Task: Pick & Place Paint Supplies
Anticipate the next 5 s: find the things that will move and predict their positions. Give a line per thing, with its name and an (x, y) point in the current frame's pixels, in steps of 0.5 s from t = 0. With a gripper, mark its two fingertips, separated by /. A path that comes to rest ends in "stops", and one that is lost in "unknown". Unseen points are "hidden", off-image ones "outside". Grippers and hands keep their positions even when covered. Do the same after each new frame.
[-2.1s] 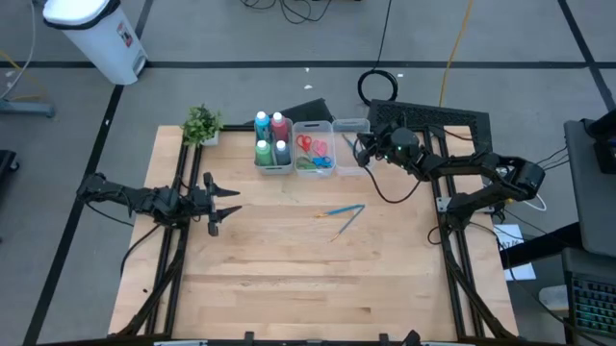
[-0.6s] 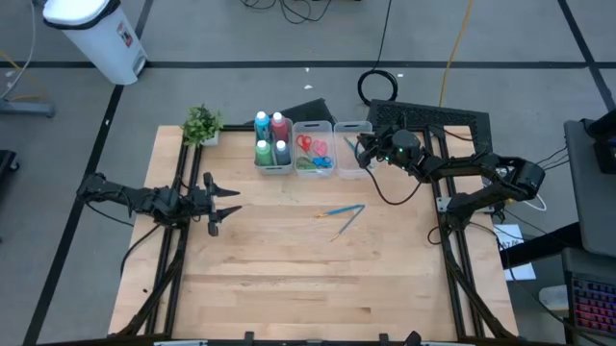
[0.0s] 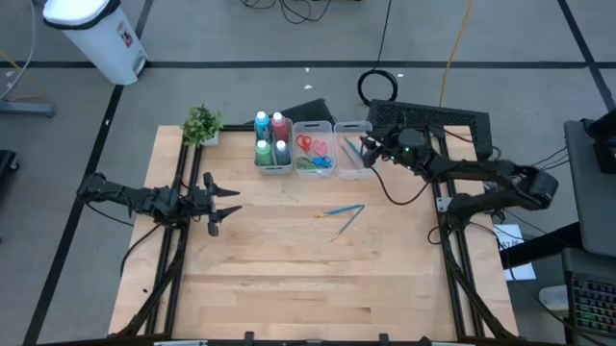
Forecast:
blue paintbrush: (357, 153) (357, 153) (357, 153) (356, 153) (356, 153) (356, 153) (351, 153) (343, 154) stops
robot's right gripper: (359, 134)/(365, 130) (375, 154)/(378, 152) (385, 162)/(385, 162) (383, 166)/(383, 166) (374, 166)/(374, 166) (370, 168)/(370, 168) (370, 162)/(370, 162) (371, 169)/(371, 169) (381, 156)/(381, 156) (372, 138)/(372, 138) (370, 133)/(370, 133)

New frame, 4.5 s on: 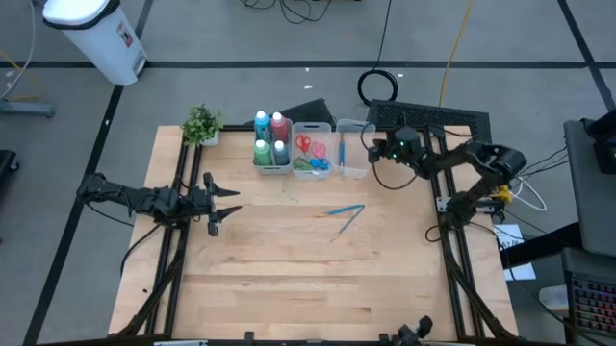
robot's right gripper: (372, 138)/(372, 138) (370, 133)/(370, 133) (352, 144)/(352, 144) (335, 229)/(332, 217) (331, 244)/(329, 234) (332, 246)/(330, 237) (333, 240)/(332, 237) (332, 238)/(332, 238) (325, 235)/(325, 235) (324, 228)/(324, 228) (324, 223)/(324, 223)

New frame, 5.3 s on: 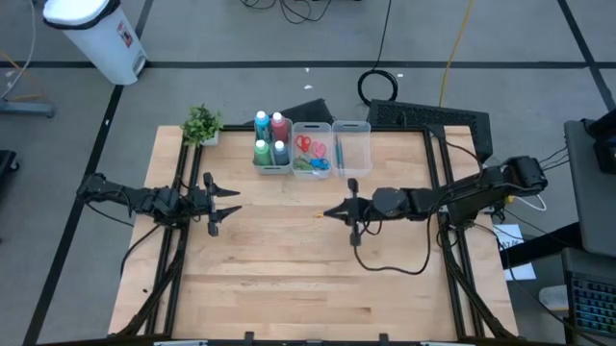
thin gray-blue paintbrush: hidden hidden (337, 178) (345, 154) (353, 149) (358, 152) (362, 154) (362, 154) (360, 154) stops
robot's right gripper: (324, 213)/(324, 213) (324, 194)/(324, 194) (328, 166)/(328, 166) (339, 135)/(339, 135) (349, 129)/(349, 129) (357, 135)/(357, 135) (357, 137)/(357, 137) (357, 138)/(357, 138) (358, 135)/(360, 134) (355, 137)/(362, 131) (338, 167)/(340, 158)

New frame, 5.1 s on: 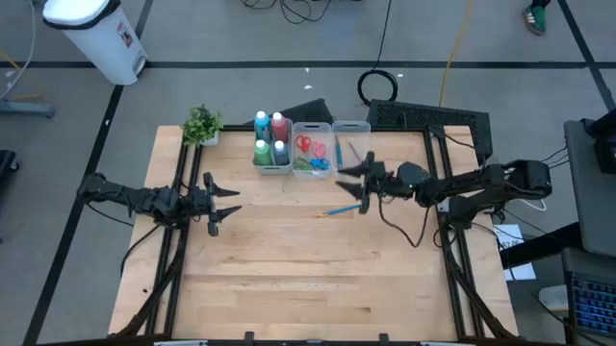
robot's right gripper: (336, 178)/(338, 168) (325, 218)/(325, 208) (319, 226)/(319, 216) (319, 224)/(318, 215) (322, 224)/(322, 216) (322, 228)/(322, 219) (321, 232)/(320, 224) (322, 228)/(321, 227) (320, 226)/(320, 226) (316, 221)/(316, 221) (315, 214)/(315, 214)

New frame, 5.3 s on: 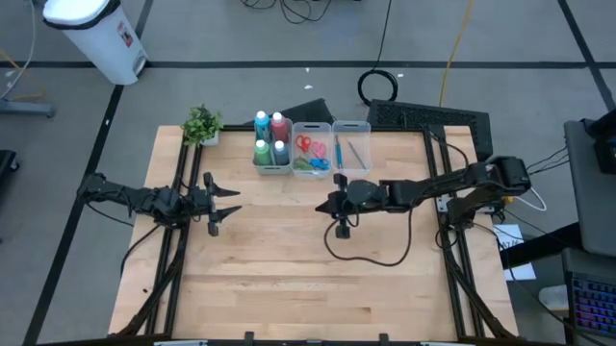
blue paintbrush: hidden hidden hidden (331, 185) (337, 169) (350, 151) (358, 140) hidden hidden hidden (352, 154)
robot's right gripper: (315, 209)/(315, 209) (317, 204)/(317, 204) (316, 194)/(316, 194) (320, 181)/(320, 181) (329, 158)/(329, 158) (346, 137)/(346, 137) (356, 124)/(356, 124) (358, 118)/(358, 118) (349, 123)/(349, 123) (343, 131)/(343, 131) (351, 130)/(354, 128)

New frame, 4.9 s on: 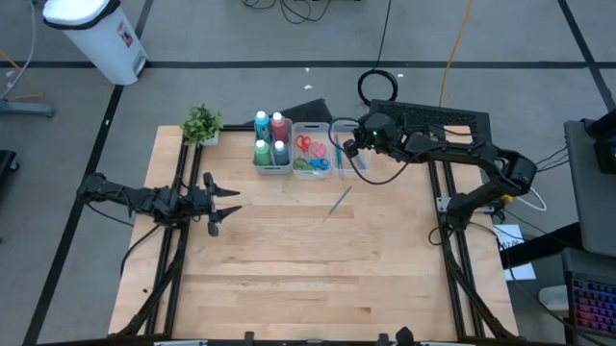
teal paintbrush: (338, 203) (338, 203) (338, 203) (338, 203) (338, 203) (338, 203) hidden hidden hidden hidden (330, 170)
robot's right gripper: (352, 129)/(353, 128) (327, 148)/(331, 141) (318, 207)/(316, 197) (320, 226)/(318, 218) (324, 221)/(323, 215) (332, 218)/(331, 213) (331, 215)/(331, 215) (321, 214)/(321, 214) (319, 204)/(319, 204) (317, 189)/(317, 189) (323, 159)/(323, 159)

